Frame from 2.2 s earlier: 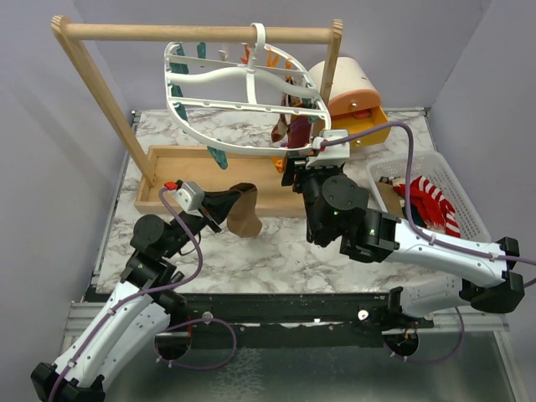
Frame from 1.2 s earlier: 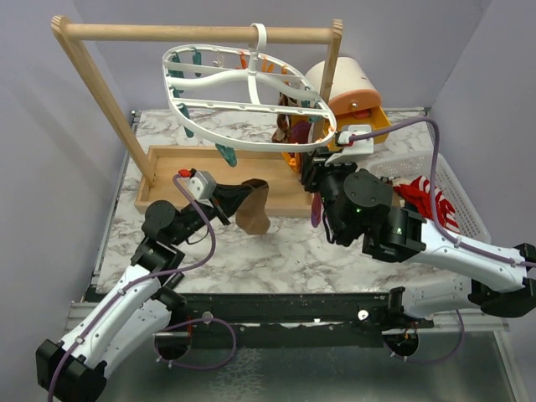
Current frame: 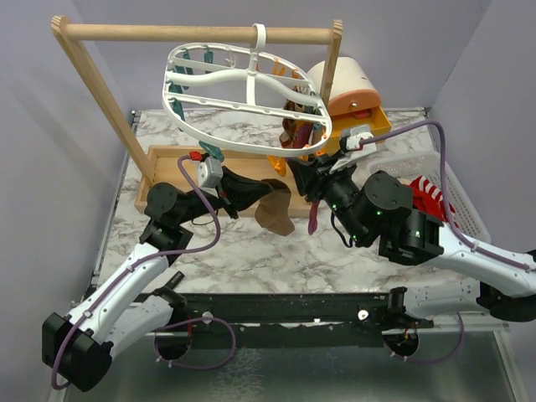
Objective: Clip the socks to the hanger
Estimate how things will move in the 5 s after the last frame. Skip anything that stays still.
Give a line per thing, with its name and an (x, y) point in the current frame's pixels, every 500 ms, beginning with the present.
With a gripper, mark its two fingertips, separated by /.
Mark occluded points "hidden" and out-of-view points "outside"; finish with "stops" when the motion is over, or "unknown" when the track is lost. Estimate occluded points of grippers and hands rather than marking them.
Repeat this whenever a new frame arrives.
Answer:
brown sock: (275, 209) (282, 208) (282, 208) (282, 207) (279, 202) (278, 203) (281, 205) (283, 206) (286, 194) (290, 198) (290, 197)
robot's left gripper: (272, 185)/(272, 186) (279, 181)/(279, 181) (281, 182)/(281, 182) (281, 181)/(281, 181) (281, 179)/(281, 179) (280, 182)/(280, 182) (280, 182)/(280, 182) (277, 177)/(282, 195) (256, 185)/(269, 219) (229, 193)/(251, 216) (229, 196)/(252, 212)
robot's right gripper: (291, 159)/(299, 156) (289, 161)/(297, 158) (285, 163)/(293, 160) (282, 164)/(290, 162) (281, 166)/(289, 163) (282, 166)/(290, 164) (277, 171)/(296, 163) (288, 172)/(315, 161) (309, 163)/(339, 152) (345, 82)/(377, 88) (431, 110)/(452, 128)

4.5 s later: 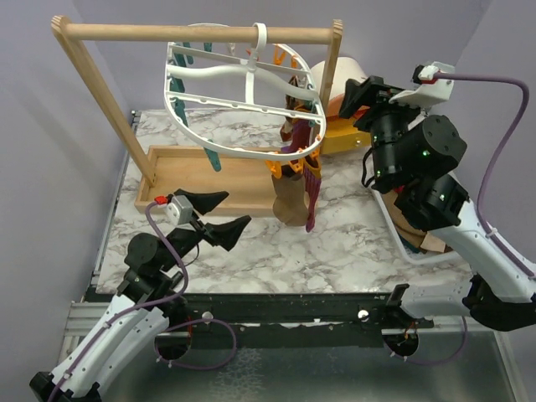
brown sock: (400, 214) (400, 214) (400, 216) (398, 217) (398, 202) (401, 197) (404, 204) (404, 204) (401, 212) stops
robot's left gripper: (229, 193)/(250, 215) (229, 196)/(252, 212) (232, 197)/(254, 211) (235, 199)/(257, 212) stops
robot's right gripper: (349, 81)/(381, 88) (430, 114)/(450, 132) (389, 191)/(407, 203) (387, 204)/(395, 209) (397, 193)/(397, 193) (415, 170)/(415, 170) (422, 189)/(422, 189) (416, 193)/(423, 199) (408, 176)/(425, 189) (391, 179)/(411, 187) (397, 188)/(402, 189)

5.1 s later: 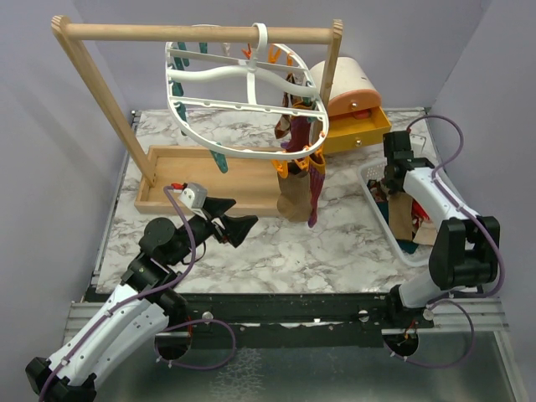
brown sock: (401, 212) (407, 152) (384, 199) (360, 217) (349, 219) (333, 235) (300, 252) (279, 248) (265, 250) (252, 245) (242, 238)
robot's left gripper: (237, 201)/(258, 217) (236, 201)/(257, 217) (233, 193)/(253, 216) (244, 211)/(249, 247) (237, 221)/(242, 256) (258, 223)/(259, 238) (265, 225)/(265, 237) (258, 227)/(253, 249) (263, 230)/(260, 243) (252, 237)/(252, 237) (229, 226)/(229, 226)
robot's right gripper: (400, 187)/(401, 188) (427, 142)/(427, 142) (392, 175)/(392, 175) (368, 200)/(368, 200) (369, 186)/(369, 186) (344, 213)/(344, 213) (297, 241)/(297, 241) (276, 230)/(276, 230) (269, 234)/(269, 234) (282, 255)/(277, 222) (280, 253)/(272, 238)

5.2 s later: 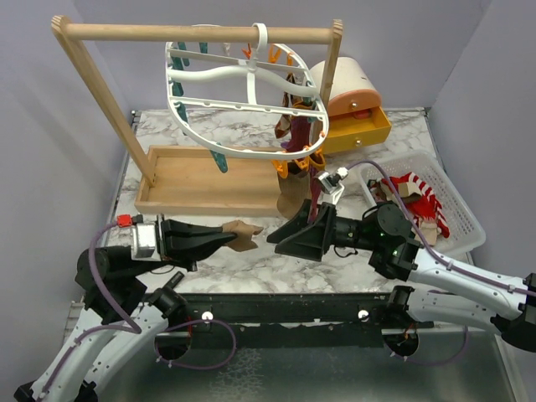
brown sock: (240, 235) (247, 254) (245, 254) (244, 254) (245, 253) (256, 248) (273, 249) (281, 251) (278, 248) stops
robot's left gripper: (236, 231)/(236, 231) (246, 251)/(246, 251) (247, 251)/(247, 251) (247, 253)/(247, 253) (247, 259)/(247, 259) (241, 245)/(242, 288) (253, 228)/(259, 253) (257, 225)/(256, 239) (260, 222)/(259, 235) (263, 219)/(262, 226) (261, 221)/(261, 221)
robot's right gripper: (275, 246)/(267, 237) (258, 234)/(261, 240) (248, 246)/(257, 259) (241, 233)/(246, 250) (234, 233)/(234, 238) (252, 233)/(252, 233) (281, 246)/(281, 246) stops

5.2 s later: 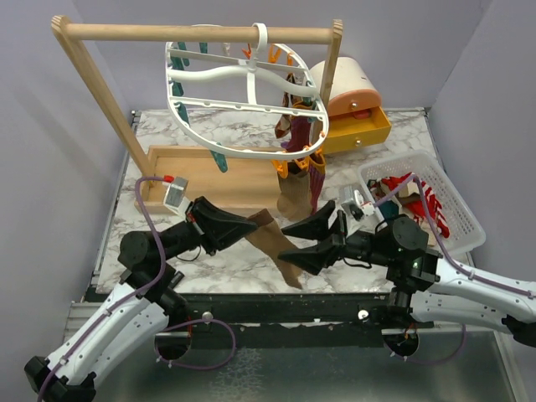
brown sock: (275, 245) (269, 237) (263, 229) (258, 223) (257, 226) (257, 227) (257, 227) (258, 231) stops
robot's left gripper: (257, 223)/(257, 223) (254, 216)/(254, 217) (253, 214)/(253, 214) stops
robot's right gripper: (279, 252)/(281, 230) (300, 215)/(314, 193) (279, 204)/(300, 187) (266, 187)/(291, 175) (275, 170)/(303, 162) (280, 161)/(304, 157) (307, 156)/(328, 155) (284, 166)/(309, 158) (269, 177)/(300, 169) (266, 169)/(293, 166) (295, 161)/(309, 161)

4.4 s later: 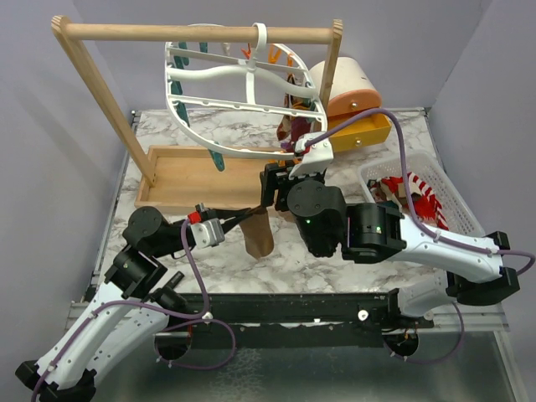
brown sock: (293, 195) (293, 195) (294, 195) (294, 194) (294, 194) (293, 194) (299, 194) (305, 188) (308, 179) (310, 175) (308, 180)
white oval clip hanger: (246, 95) (246, 95) (246, 95) (246, 95) (246, 94) (245, 94) (241, 91) (239, 90) (236, 94) stops
robot's right gripper: (263, 172)/(292, 167) (287, 164)/(304, 163) (293, 163)/(319, 159) (309, 156)/(330, 160) (298, 136)/(315, 149) (312, 130)/(319, 142) (316, 125)/(319, 130) (319, 119)/(321, 123) (329, 100)/(334, 107) (340, 96)/(354, 110) (356, 136)/(379, 130)

